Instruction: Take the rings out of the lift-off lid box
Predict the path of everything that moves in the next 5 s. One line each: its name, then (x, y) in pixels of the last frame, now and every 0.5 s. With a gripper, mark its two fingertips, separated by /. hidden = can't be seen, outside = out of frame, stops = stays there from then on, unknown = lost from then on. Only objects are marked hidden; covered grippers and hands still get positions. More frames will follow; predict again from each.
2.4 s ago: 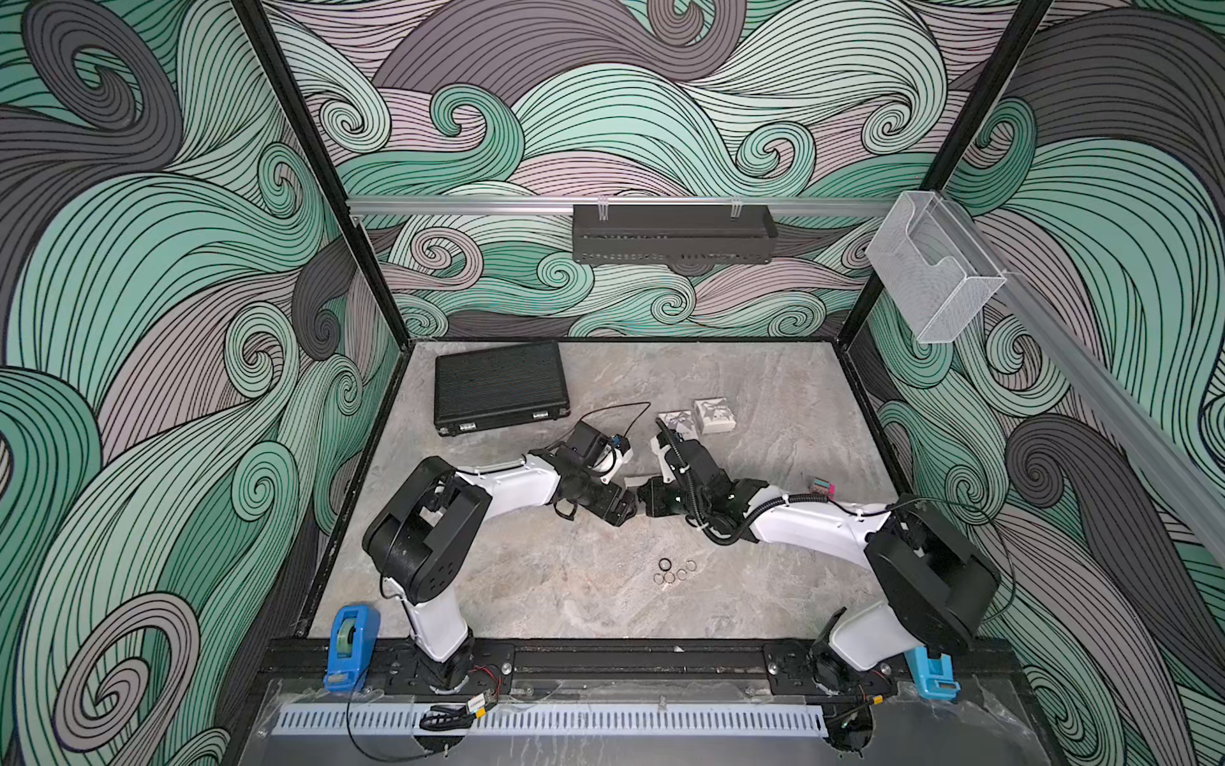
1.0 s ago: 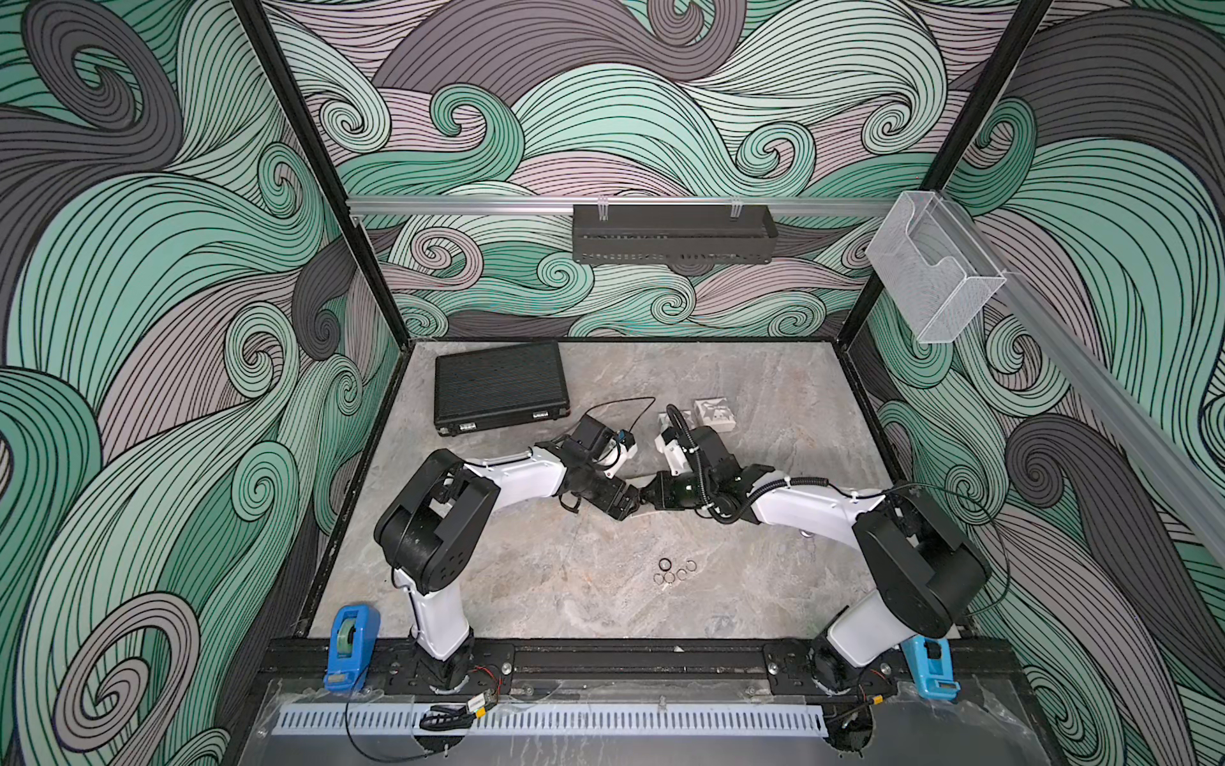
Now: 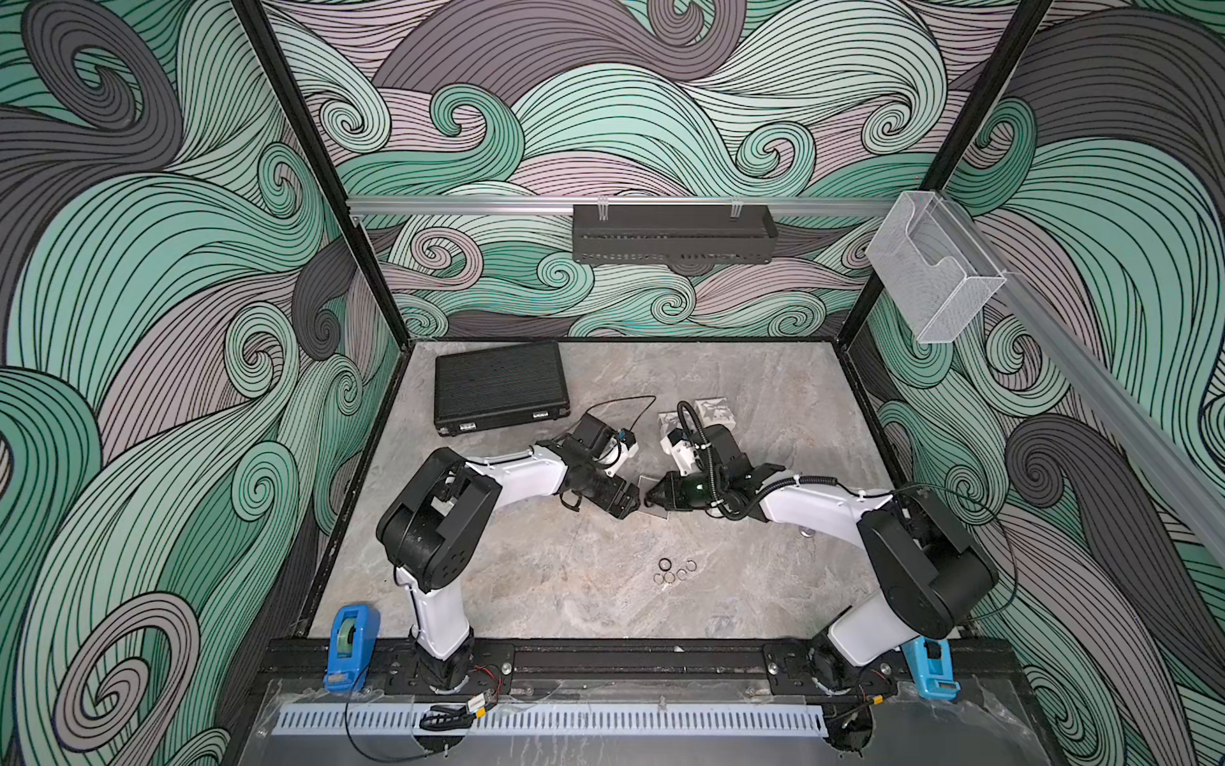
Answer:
silver ring: (691, 565) (691, 565) (691, 565) (691, 600) (691, 617) (691, 617) (691, 617) (691, 617) hidden hidden hidden
robot's right gripper: (648, 497)/(650, 497) (665, 504)/(667, 504) (693, 554)/(695, 554) (676, 548)/(678, 548) (674, 549)/(682, 550) (681, 555)/(703, 553) (692, 599)/(733, 579) (691, 603)/(734, 576) stops

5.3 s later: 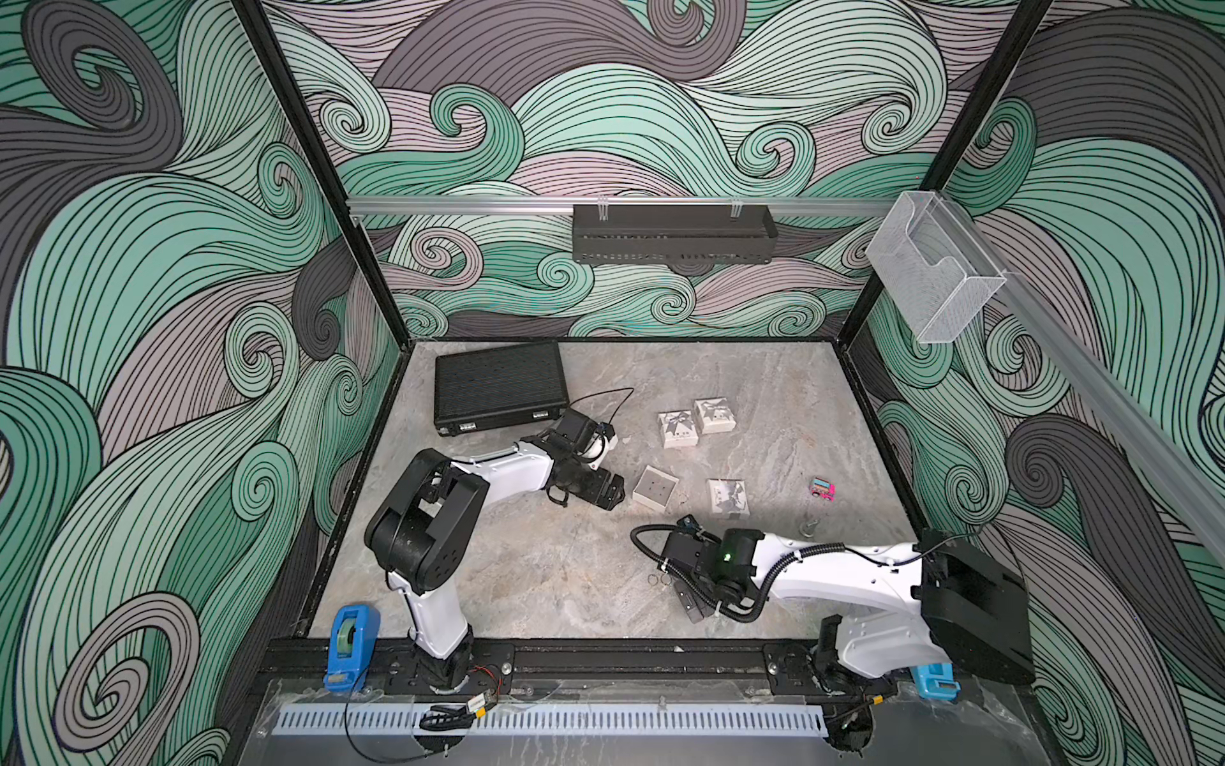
white box lid with bow: (727, 496) (727, 496) (727, 496) (727, 497) (729, 500) (727, 502) (726, 503) (720, 497) (695, 473) (671, 490) (670, 491)
robot's right gripper: (693, 598)/(739, 573) (684, 573)/(730, 552) (700, 543)/(750, 529) (725, 505)/(774, 508) (714, 492)/(762, 494) (711, 495)/(758, 496) (707, 491)/(743, 490) (707, 492)/(739, 491) (670, 463)/(702, 458) (649, 479)/(680, 470) (647, 481)/(679, 471)

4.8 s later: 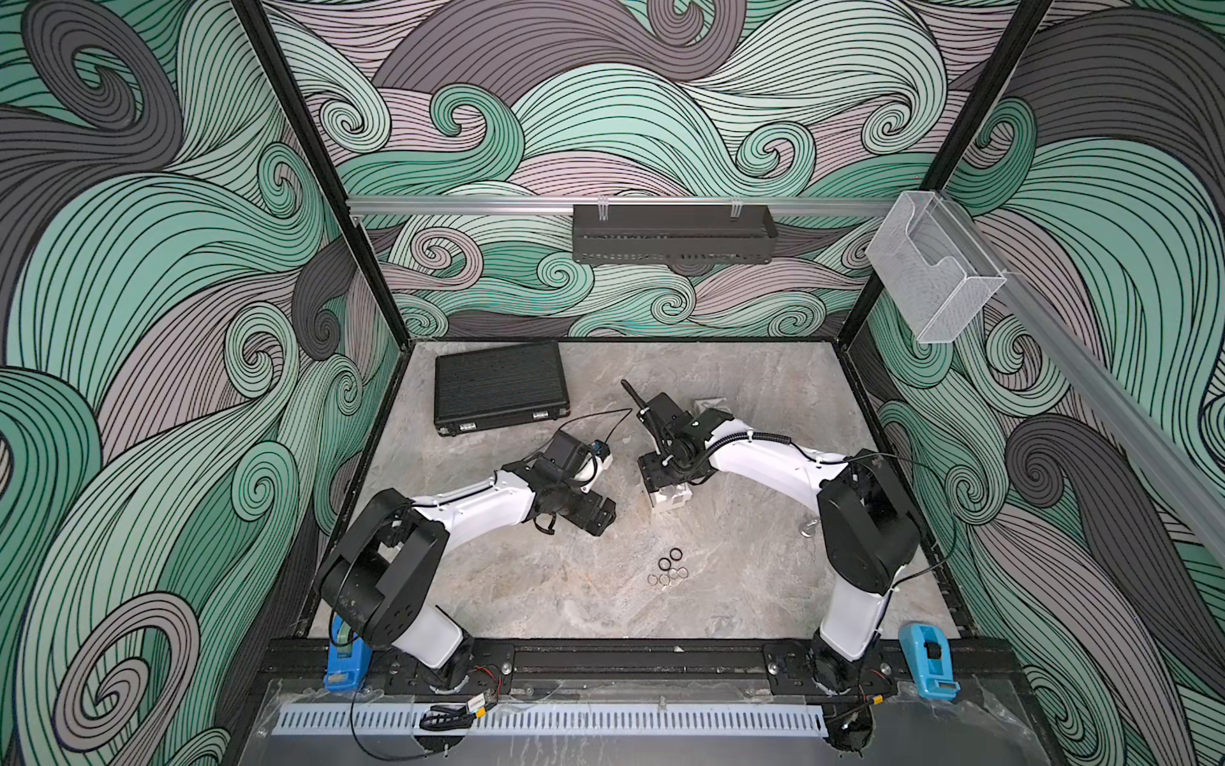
robot's left gripper: (578, 497)/(613, 519) (577, 498)/(613, 520) (576, 500)/(612, 522) (593, 461)/(628, 484) (618, 449)/(652, 471) (622, 459)/(655, 482) (617, 468)/(651, 490) (614, 472)/(648, 494) (616, 471)/(649, 493) (619, 470)/(652, 492) (603, 469)/(637, 496)
robot's right gripper: (647, 481)/(680, 471) (646, 482)/(679, 472) (644, 483)/(680, 472) (677, 468)/(721, 466) (674, 479)/(715, 479) (671, 480)/(711, 480) (670, 483)/(711, 484) (669, 487)/(710, 487) (669, 492)/(711, 490) (671, 492)/(713, 490) (652, 486)/(692, 471)

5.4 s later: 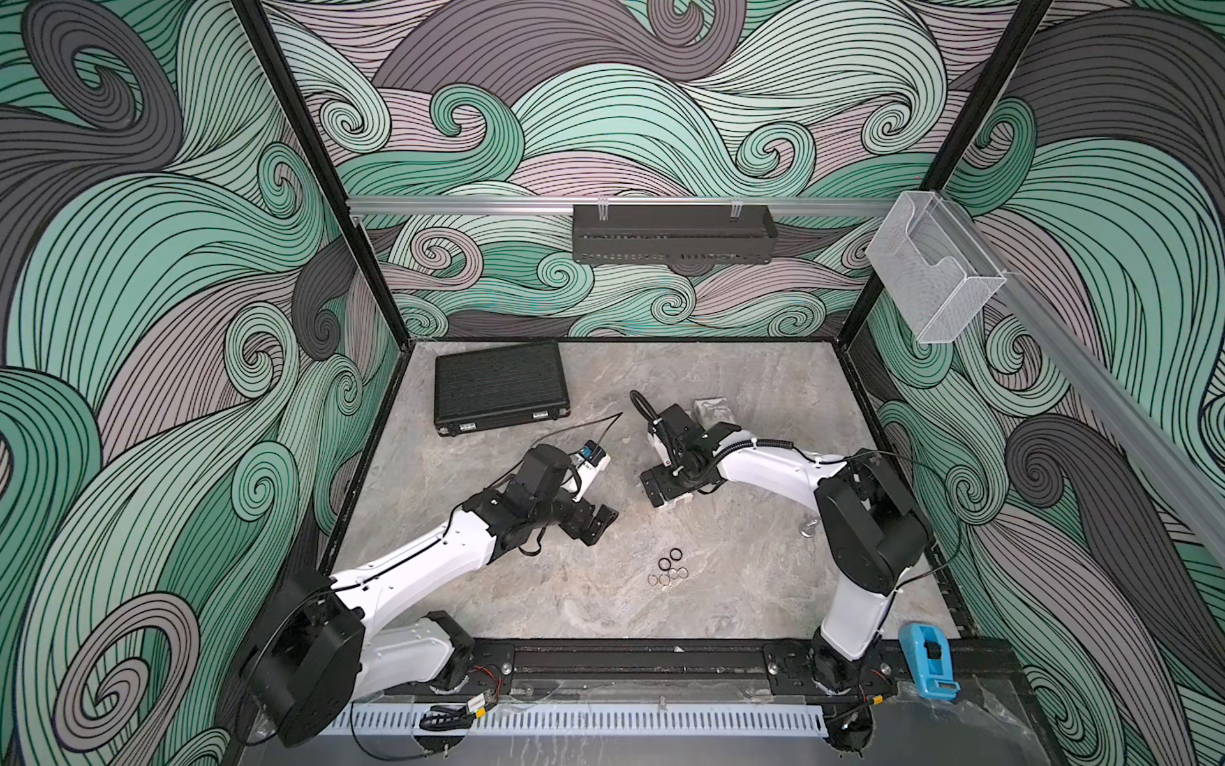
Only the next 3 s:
small white box base: (666, 492) (668, 490) (656, 471) (635, 448) stops
white box lid with bow: (666, 488) (668, 486) (656, 467) (635, 446) (630, 437) stops
robot's left gripper: (581, 485)/(616, 515) (575, 486)/(610, 516) (572, 484)/(609, 514) (570, 483)/(607, 513) (561, 473)/(601, 502) (467, 441)/(520, 445) (444, 457)/(494, 454)
robot's right gripper: (649, 494)/(688, 477) (651, 493)/(682, 482) (639, 472)/(670, 463) (615, 446)/(645, 440) (619, 437)/(660, 428) (746, 440)/(799, 435) (768, 455)/(819, 456)

